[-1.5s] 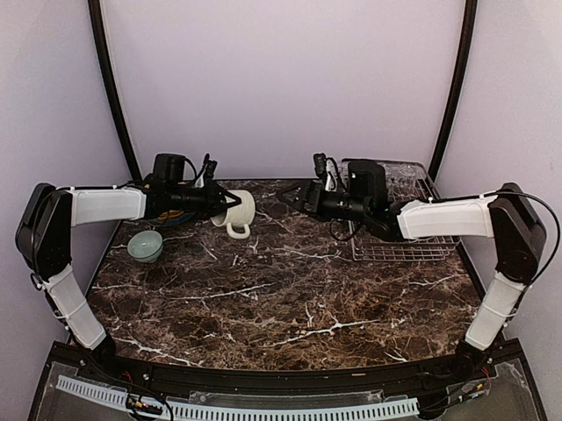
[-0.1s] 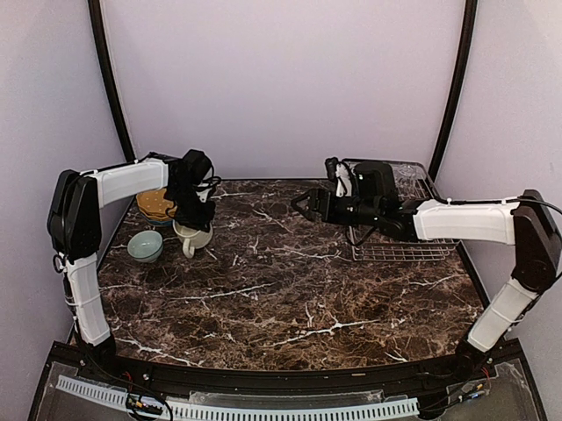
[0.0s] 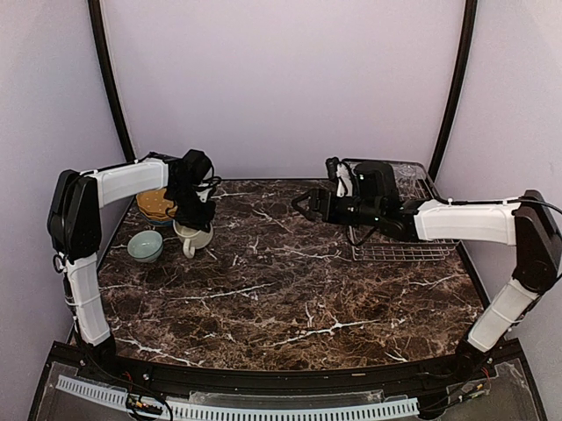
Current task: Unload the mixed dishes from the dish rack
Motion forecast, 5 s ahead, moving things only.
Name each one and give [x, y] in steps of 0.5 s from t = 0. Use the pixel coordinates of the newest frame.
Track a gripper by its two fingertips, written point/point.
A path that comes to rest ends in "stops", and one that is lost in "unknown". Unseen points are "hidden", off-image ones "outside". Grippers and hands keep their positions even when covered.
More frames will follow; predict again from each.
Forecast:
dark blue mug: hidden hidden hidden hidden [358, 185] [358, 185] [357, 181] [359, 177] [337, 174] [314, 171] [284, 178]
robot's left gripper: [206, 230]/[208, 230] [206, 234]/[209, 234] [204, 228]/[213, 230] [196, 197]/[215, 198] [200, 186]/[223, 186] [203, 185]/[226, 185] [205, 185]/[228, 185] [206, 187]/[228, 187] [217, 192]/[237, 190] [246, 191]/[249, 180] [252, 186]/[248, 172]
robot's right gripper: [293, 204]/[316, 208] [298, 201]/[321, 206] [304, 199]/[329, 203] [317, 195]/[347, 197] [359, 175]/[388, 180] [360, 183]/[379, 186] [359, 190]/[366, 191] [362, 187]/[365, 188] [366, 161]/[368, 162] [318, 186]/[320, 187] [284, 193]/[286, 194]

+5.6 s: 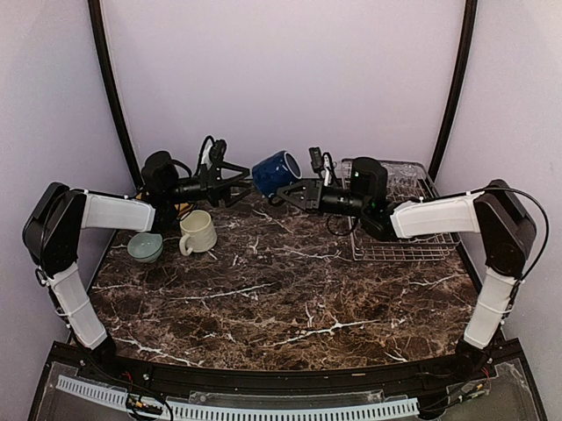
dark blue mug: [276, 175] [262, 187] [253, 187] [242, 205] [237, 227] [230, 238] stops
robot's left gripper: [254, 188]/[249, 173] [254, 188]/[250, 176] [252, 183]/[251, 181] [254, 194]/[254, 193] [246, 224]/[248, 224] [240, 243]/[243, 244] [241, 243]/[244, 244] [240, 239]/[249, 242] [235, 217]/[254, 223] [231, 202]/[253, 209] [233, 202]/[255, 209]
robot's right gripper: [278, 193]/[279, 194] [267, 199]/[267, 200] [257, 206]/[257, 207] [273, 208]/[282, 215] [289, 207]/[306, 212] [289, 209]/[307, 213] [289, 206]/[307, 210] [301, 202]/[324, 205] [350, 174]/[378, 178] [369, 175]/[395, 180] [370, 171]/[395, 174]

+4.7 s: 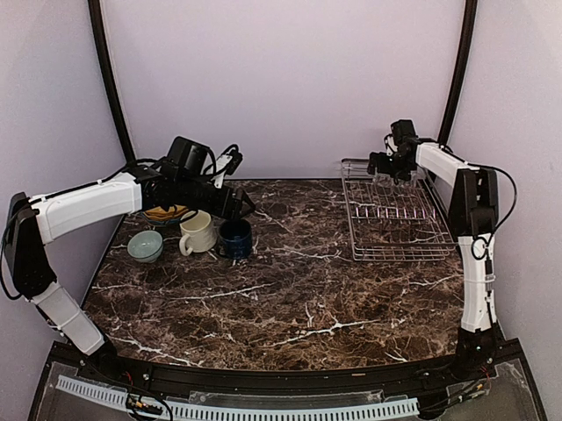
clear glass tumbler: [384, 177] [383, 178] [382, 171] [366, 170] [329, 189] [320, 194] [307, 204] [259, 228] [194, 257] [163, 277] [163, 280]
robot's left gripper: [233, 202]/[254, 209] [234, 201]/[255, 208] [232, 202]/[254, 209] [260, 187]/[273, 178] [305, 206]/[306, 190] [311, 199]/[311, 190] [307, 194]/[307, 192] [264, 219]/[265, 218] [191, 255]/[193, 255] [173, 280]/[175, 281] [165, 281]/[176, 285]
robot's right gripper: [369, 171]/[394, 175] [370, 175]/[392, 177] [373, 174]/[390, 177] [374, 159]/[386, 167] [332, 180]/[337, 189] [323, 187]/[325, 196] [320, 189]/[320, 198] [323, 195]/[333, 204] [337, 198]/[356, 204] [365, 168]/[390, 175] [393, 160]/[419, 168]

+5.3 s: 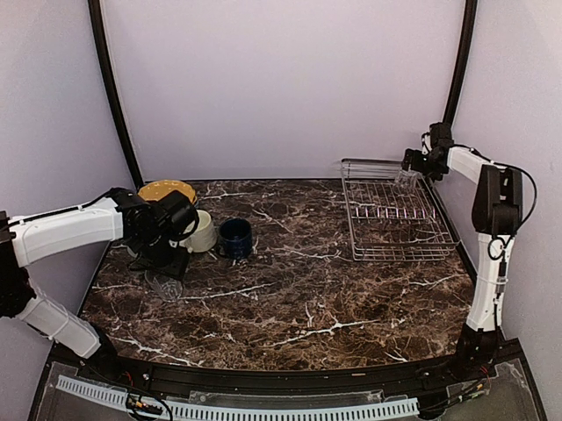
clear glass tumbler: [406, 179] [406, 179] [404, 179] [396, 156] [335, 188] [302, 196] [282, 206] [234, 217] [145, 247] [146, 255] [156, 268]
robot's left gripper: [159, 267]/[182, 274] [159, 244]/[188, 250] [169, 228]/[200, 230] [198, 217]/[224, 212] [259, 214]/[270, 198] [283, 206]/[285, 191] [284, 198]/[284, 197] [237, 210]/[238, 209] [157, 246]/[159, 246] [159, 258]/[161, 259] [158, 265]/[170, 269]
robot's right gripper: [401, 165]/[425, 172] [397, 169]/[418, 174] [397, 167]/[412, 171] [397, 139]/[410, 149] [340, 168]/[345, 180] [307, 174]/[308, 186] [296, 185]/[297, 196] [323, 196]/[336, 206] [357, 196]/[382, 197] [372, 191]/[400, 190] [381, 190]/[409, 189]

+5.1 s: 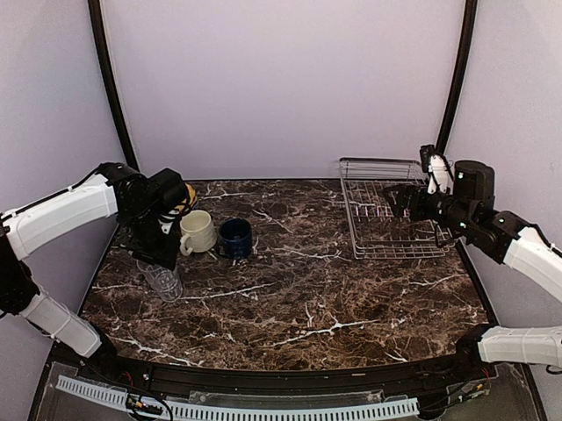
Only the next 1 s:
robot's left gripper: [154, 262]/[173, 267] [141, 194]/[173, 194] [120, 151]/[152, 147]
robot's right gripper: [385, 190]/[414, 189] [419, 176]/[453, 176] [434, 167]/[467, 167]

